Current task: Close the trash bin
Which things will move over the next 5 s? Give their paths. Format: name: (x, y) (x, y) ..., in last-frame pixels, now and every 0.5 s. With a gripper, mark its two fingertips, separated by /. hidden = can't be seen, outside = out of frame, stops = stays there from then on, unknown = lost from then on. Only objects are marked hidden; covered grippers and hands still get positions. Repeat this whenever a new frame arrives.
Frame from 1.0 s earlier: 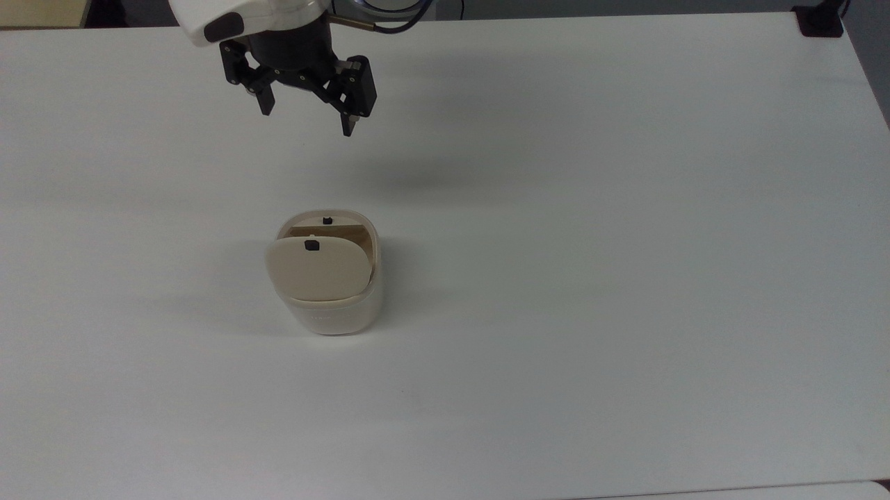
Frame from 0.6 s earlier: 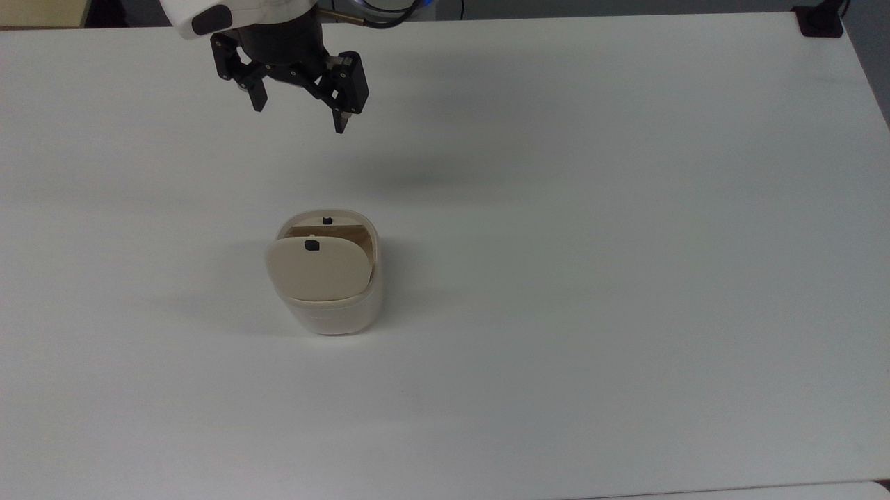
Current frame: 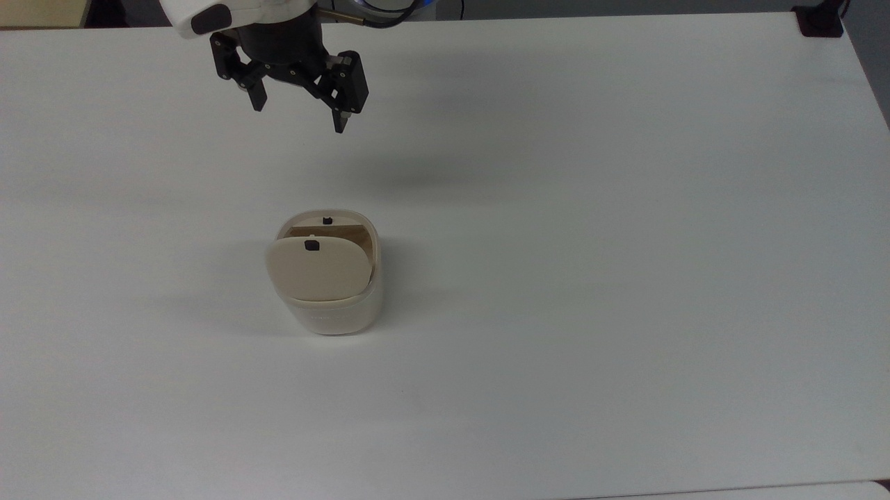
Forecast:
gripper: (265, 107)/(338, 126) (260, 104)/(334, 123) (260, 104)/(334, 123) (260, 104)/(334, 123) (273, 116)/(322, 128) (278, 151)/(309, 159) (280, 200)/(308, 208) (279, 209)/(302, 217) (270, 233)/(277, 235) (272, 243)/(279, 245) (288, 255)/(297, 257)

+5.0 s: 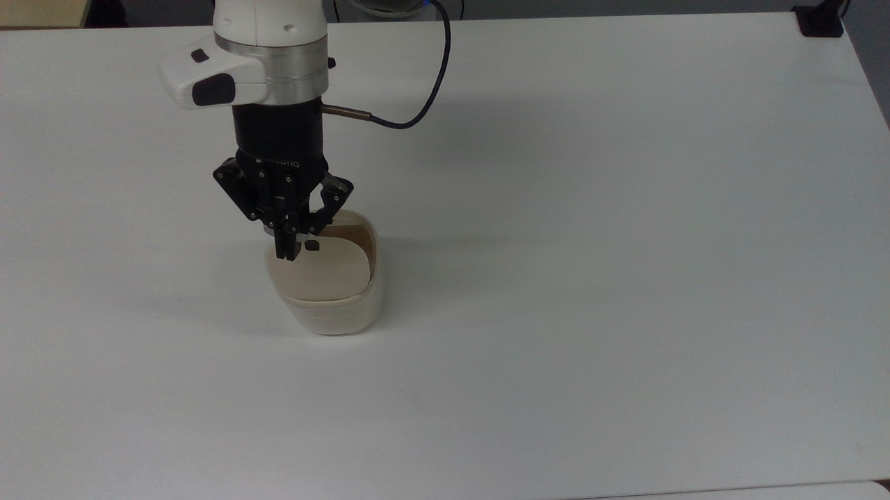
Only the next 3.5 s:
gripper: (286, 255)/(295, 257) (313, 264)/(322, 266) (318, 251)/(326, 252) (328, 237)/(335, 238) (339, 239)/(346, 240) (338, 239)/(345, 240) (318, 175)/(357, 182) (304, 111)/(379, 123)

